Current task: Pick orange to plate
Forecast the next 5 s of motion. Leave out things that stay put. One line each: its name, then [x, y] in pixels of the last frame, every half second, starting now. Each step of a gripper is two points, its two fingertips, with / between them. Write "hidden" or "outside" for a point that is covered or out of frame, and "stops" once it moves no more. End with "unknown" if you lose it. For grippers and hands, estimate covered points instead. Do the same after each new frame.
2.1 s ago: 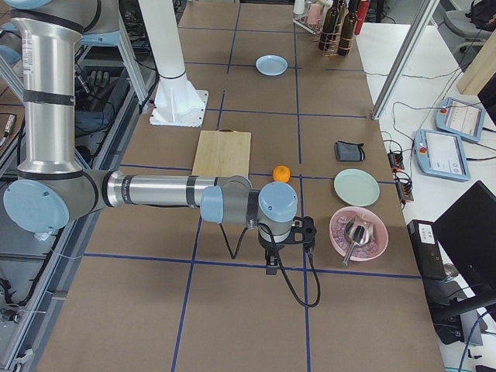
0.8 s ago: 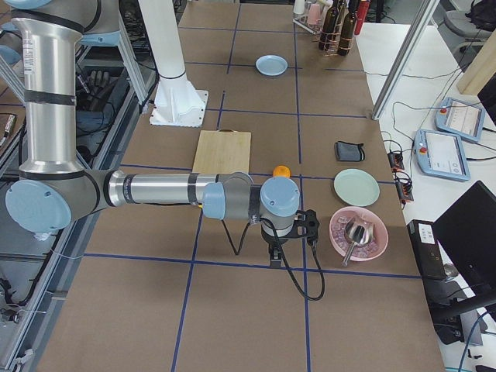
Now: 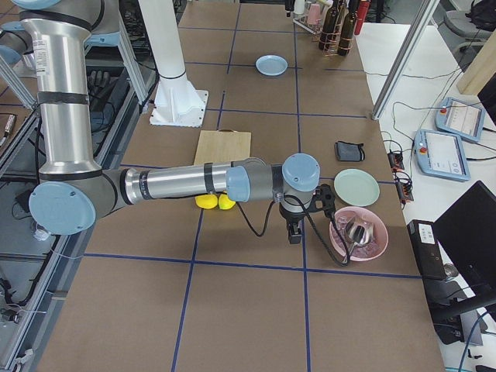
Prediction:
light blue plate: [271, 65] [271, 65] [271, 65] [271, 65] [271, 65] [271, 65] [271, 65] [273, 64] [274, 63] [276, 65] [280, 77]
robot's left gripper: [292, 14]/[288, 19] [285, 25]/[284, 31] [275, 37]/[275, 42] [270, 46]/[270, 52] [270, 50]/[270, 56] [270, 54]/[270, 60] [270, 57]/[270, 61] [270, 59]/[270, 60] [272, 57]/[272, 57] [286, 47]/[286, 48] [291, 53]/[291, 53]

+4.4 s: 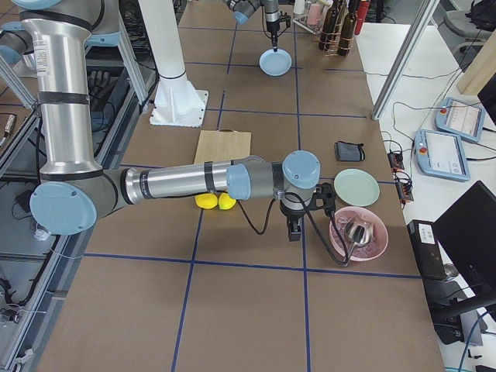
light blue plate: [275, 62] [279, 74] [283, 86] [283, 96] [279, 103] [274, 110] stops
robot's left gripper: [282, 48]/[282, 49] [291, 49]/[291, 50] [284, 73]/[284, 74] [271, 96]/[271, 96] [269, 99]/[269, 99] [275, 91]/[278, 94] [280, 77]/[283, 83] [287, 59]/[287, 67] [292, 45]/[291, 54] stops
robot's right gripper: [289, 208]/[292, 235] [289, 208]/[293, 234] [290, 206]/[293, 232] [290, 202]/[293, 229] [291, 194]/[293, 219] [289, 184]/[290, 208] [287, 167]/[288, 188] [280, 158]/[282, 176] [278, 155]/[280, 172] [281, 158]/[283, 174] [281, 163]/[283, 179]

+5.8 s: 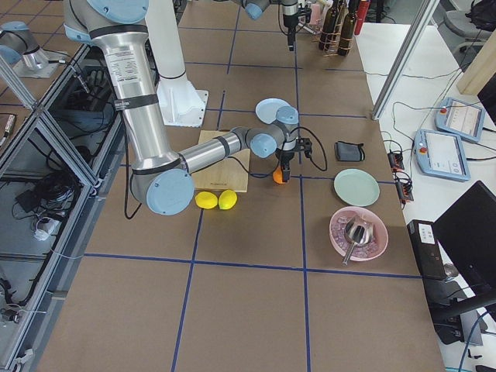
orange: [281, 174] [283, 166] [284, 157] [284, 146] [282, 130] [281, 114] [278, 111] stops
robot's left gripper: [293, 43]/[292, 52] [293, 43]/[291, 52] [293, 43]/[292, 52] [296, 40]/[293, 49] [296, 32]/[291, 41] [296, 24]/[291, 33] [296, 22]/[290, 30] [295, 22]/[290, 30] [295, 19]/[290, 27] [295, 3]/[290, 11] outside
robot's right gripper: [282, 166]/[284, 182] [280, 166]/[282, 181] [280, 162]/[283, 174] [284, 133]/[286, 145] [282, 111]/[283, 122] [277, 107]/[278, 117] [275, 105]/[276, 114] [275, 101]/[277, 113] [283, 96]/[285, 109] [291, 113]/[296, 127] [296, 153]/[303, 171]

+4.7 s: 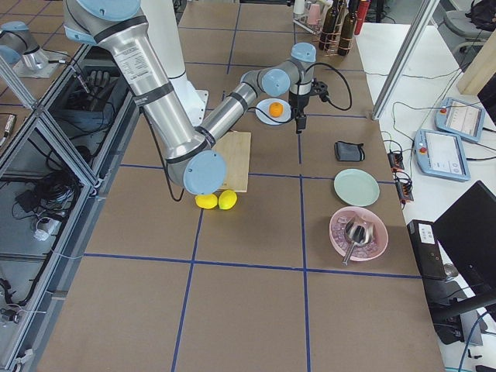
robot's left gripper: outside/[288, 6] outside outside outside outside outside outside outside outside outside outside
robot's right gripper: [293, 123]/[299, 138] [296, 167]/[304, 187] [298, 209]/[307, 234] [294, 227]/[299, 254] [288, 243]/[289, 272] [286, 253]/[285, 282] [288, 251]/[287, 280] [286, 247]/[284, 276] [285, 243]/[284, 273] stops

